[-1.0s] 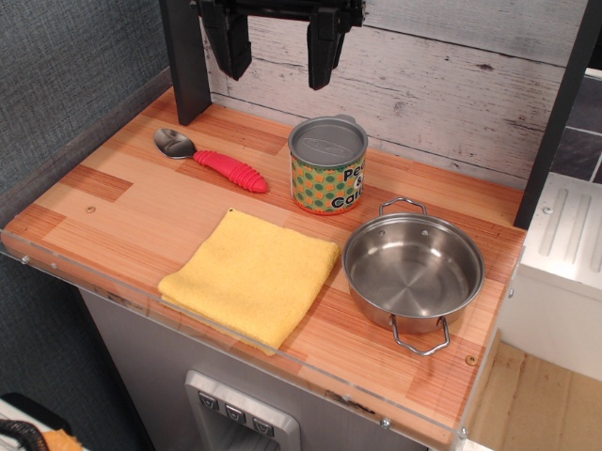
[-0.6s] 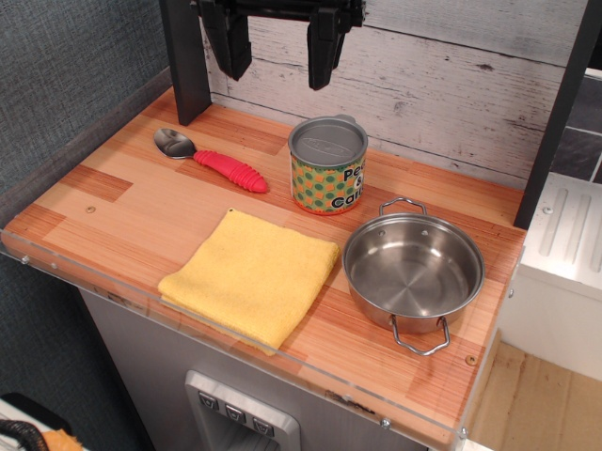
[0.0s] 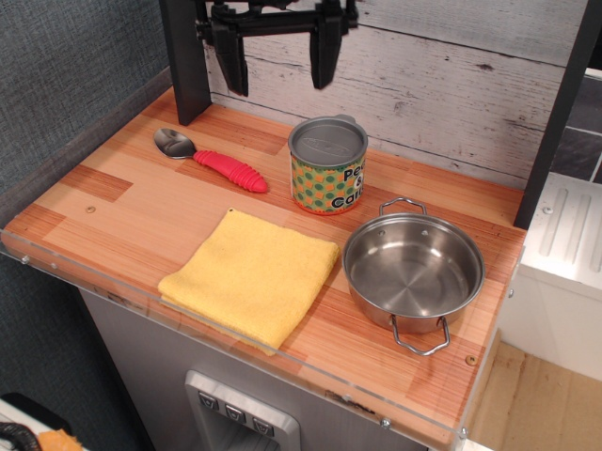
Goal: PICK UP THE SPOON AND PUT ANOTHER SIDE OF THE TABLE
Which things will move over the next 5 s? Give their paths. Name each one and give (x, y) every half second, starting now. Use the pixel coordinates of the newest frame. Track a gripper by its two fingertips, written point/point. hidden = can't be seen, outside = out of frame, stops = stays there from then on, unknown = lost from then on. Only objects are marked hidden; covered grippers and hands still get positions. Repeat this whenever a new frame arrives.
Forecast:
spoon with red handle: (212, 161) (212, 161) (212, 161) (212, 161) (212, 161) (212, 161) (212, 161) (212, 161) (215, 152) (208, 146) (183, 155)
black robot gripper: (241, 95)/(321, 88) (224, 101)/(282, 78) (222, 114)/(262, 85) (213, 135)/(254, 109) (207, 154)/(248, 128) (205, 169)/(244, 142) (203, 183)/(241, 155) (209, 178)/(232, 160) (214, 170)/(235, 153) (202, 163)/(226, 148) (177, 173)/(202, 155)

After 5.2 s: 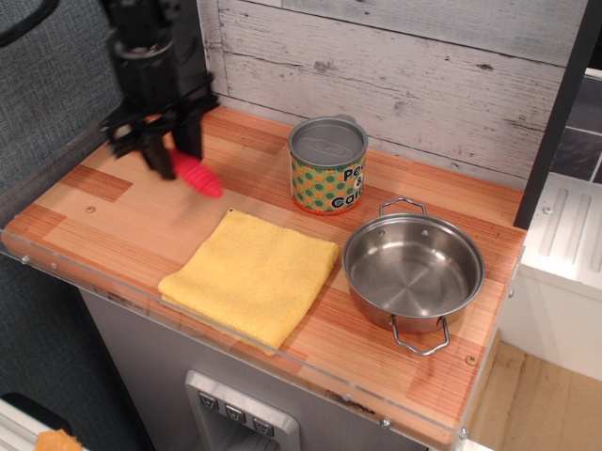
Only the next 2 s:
spoon with red handle: (172, 160) (138, 188) (116, 210) (109, 220) (102, 231)
black robot gripper: (166, 179)/(191, 160) (131, 207)/(159, 190) (109, 231)/(137, 213) (101, 241)/(132, 223) (93, 252)/(126, 232)

